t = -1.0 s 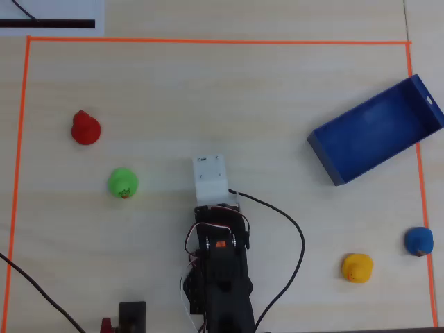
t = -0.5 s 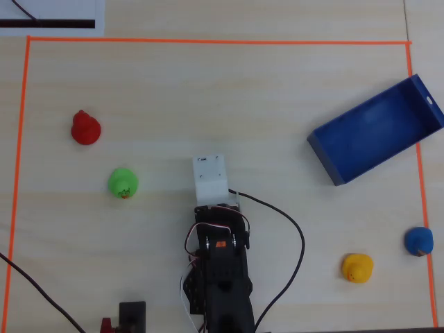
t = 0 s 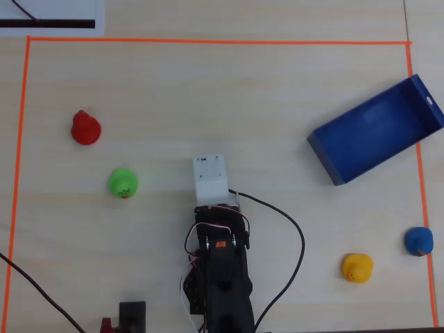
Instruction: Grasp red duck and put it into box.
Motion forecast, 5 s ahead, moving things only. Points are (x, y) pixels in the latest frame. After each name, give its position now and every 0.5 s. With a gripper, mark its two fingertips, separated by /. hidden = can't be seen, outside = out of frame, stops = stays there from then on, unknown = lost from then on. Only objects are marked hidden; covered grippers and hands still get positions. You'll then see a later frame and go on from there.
red duck: (86, 128) (86, 128) (86, 128) (86, 128) (86, 128) (86, 128) (86, 128) (86, 128) (87, 125) (90, 125) (108, 116)
gripper: (217, 207)/(207, 208) (217, 207)/(207, 208) (217, 207)/(207, 208) (217, 207)/(211, 208) (186, 170)/(181, 172) (114, 111)/(103, 116) (92, 122)/(78, 130) (92, 106)/(73, 114) (93, 113)/(75, 120) (92, 110)/(83, 114) (109, 103)/(104, 104)

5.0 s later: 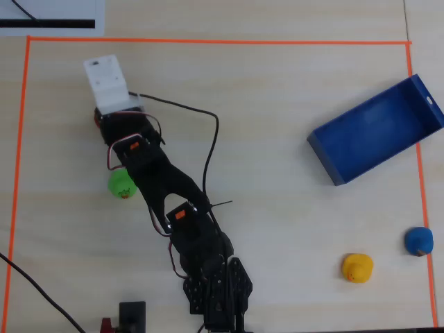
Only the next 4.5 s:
red duck: (108, 116) (247, 84) (374, 144) hidden hidden hidden (359, 136) stops
gripper: (109, 103)/(104, 104) (269, 65)/(264, 62) (394, 137)/(392, 132) (381, 131)/(379, 127) (374, 135)/(371, 129) (396, 114)/(387, 97) (243, 158)/(243, 158) (218, 207)/(218, 207) (218, 207)/(218, 207) unknown

